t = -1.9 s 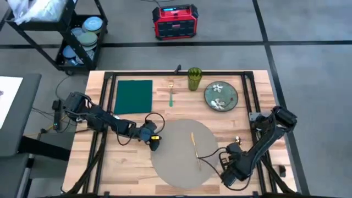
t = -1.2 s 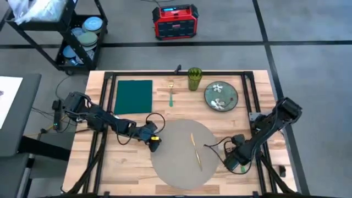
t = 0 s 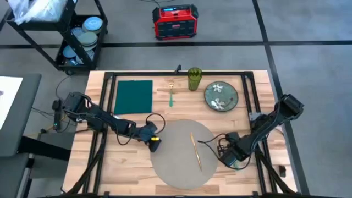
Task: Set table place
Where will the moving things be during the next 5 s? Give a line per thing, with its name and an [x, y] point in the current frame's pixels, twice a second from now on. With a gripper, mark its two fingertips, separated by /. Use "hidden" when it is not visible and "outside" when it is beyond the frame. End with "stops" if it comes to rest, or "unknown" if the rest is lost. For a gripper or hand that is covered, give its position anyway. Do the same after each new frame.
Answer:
gold spoon with green handle: [231, 153] hidden [211, 155] [207, 150] [210, 148] [212, 146] [210, 146] hidden [205, 152] stops
right gripper: [229, 151]/[232, 151] [220, 152]/[223, 151] [211, 151]/[214, 151] [205, 147]/[208, 146] [208, 145]/[211, 144] [209, 144]/[212, 143] [204, 144]/[207, 143] [200, 146]/[203, 144] [198, 148]/[202, 145] [194, 146]/[200, 142] [189, 139]/[195, 135]

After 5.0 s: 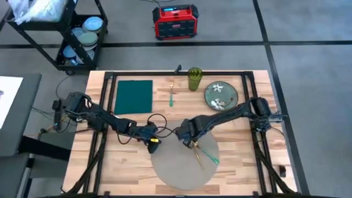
right gripper: [189, 139]/[195, 135] [190, 139]/[196, 137] [192, 136]/[198, 136] [194, 135]/[198, 134] [194, 132]/[198, 130] [194, 130]/[197, 129] [194, 129]/[197, 128] stops

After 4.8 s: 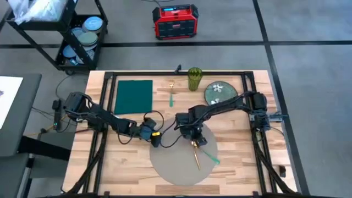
gold spoon with green handle: [205, 152] [204, 144] [203, 136] [203, 130] [203, 127] [203, 126] [203, 126] [203, 126] [201, 127] [200, 128] [199, 132]
gold knife: [195, 152] [196, 145] [196, 138] [196, 134] [197, 134] [197, 134] [197, 134] [197, 134] [195, 135] [194, 136] [193, 141]
round grey placemat: [184, 151] [185, 147] [186, 142] [187, 139] [187, 139] [187, 139] [187, 139] [187, 139] [186, 141] [185, 144] [184, 147]
right gripper: [194, 130]/[197, 128] [194, 123]/[197, 122] [195, 115]/[197, 115] [195, 111]/[197, 111] [195, 110]/[197, 110] [195, 110]/[197, 110] [194, 110]/[197, 110] [194, 109]/[197, 109] [198, 111]/[200, 111] [202, 114]/[205, 114] [202, 118]/[205, 118]

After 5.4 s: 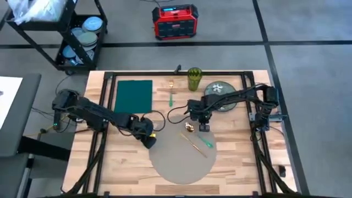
gold spoon with green handle: [199, 135] [199, 141] [199, 142] [197, 141] [196, 140] [197, 140] [199, 139] [201, 139] [204, 140] stops
round grey placemat: [183, 150] [181, 153] [180, 154] [179, 153] [177, 148] [178, 145] [179, 143] [181, 141] [184, 139] stops
left gripper: [151, 136]/[148, 138] [158, 136]/[155, 138] [157, 156]/[153, 157] [154, 154]/[151, 156] [154, 146]/[151, 147] [155, 140]/[152, 142] [156, 136]/[152, 138] [158, 133]/[155, 135] [161, 130]/[157, 131] [163, 126]/[160, 127] [167, 116]/[164, 118]
right gripper: [202, 121]/[205, 121] [202, 124]/[205, 125] [202, 125]/[205, 125] [202, 125]/[205, 125] [204, 124]/[207, 125] [206, 122]/[209, 123] [207, 120]/[211, 120] [208, 115]/[211, 116] [208, 111]/[212, 112] [211, 103]/[215, 105] [219, 91]/[224, 94]

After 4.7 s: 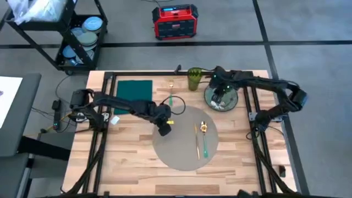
green plate with white flowers: [221, 96] [221, 96] [221, 96] [219, 96] [215, 96] [213, 98] [213, 99] [213, 99] [212, 99] [209, 101] [210, 101]
left gripper: [164, 124]/[161, 125] [169, 112]/[166, 114] [169, 113]/[166, 115] [169, 113]/[165, 115] [168, 113]/[165, 115] [168, 113]/[165, 115] [172, 110]/[169, 112] stops
right gripper: [212, 99]/[217, 101] [224, 86]/[228, 90] [225, 85]/[228, 88] [224, 86]/[227, 89] [224, 87]/[227, 90] [224, 87]/[228, 91] [225, 85]/[228, 89] [224, 88]/[227, 92] [222, 93]/[225, 97] stops

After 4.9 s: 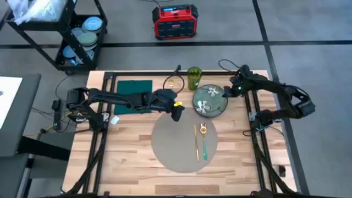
green plate with white flowers: [210, 101] [207, 104] [203, 109] [191, 124] [179, 138] stops
left gripper: [174, 109]/[172, 112] [173, 111]/[170, 114] [170, 113]/[167, 116] [158, 116]/[156, 118] [146, 118]/[145, 120] [144, 119]/[143, 120] stops
right gripper: [222, 95]/[224, 97] [220, 97]/[222, 99] [216, 101]/[218, 103] [202, 114]/[204, 115] [189, 126]/[190, 127] [185, 128]/[186, 130] [186, 128]/[188, 129] [186, 128]/[189, 129] [185, 120]/[191, 121] [195, 90]/[202, 92] [198, 74]/[204, 78]

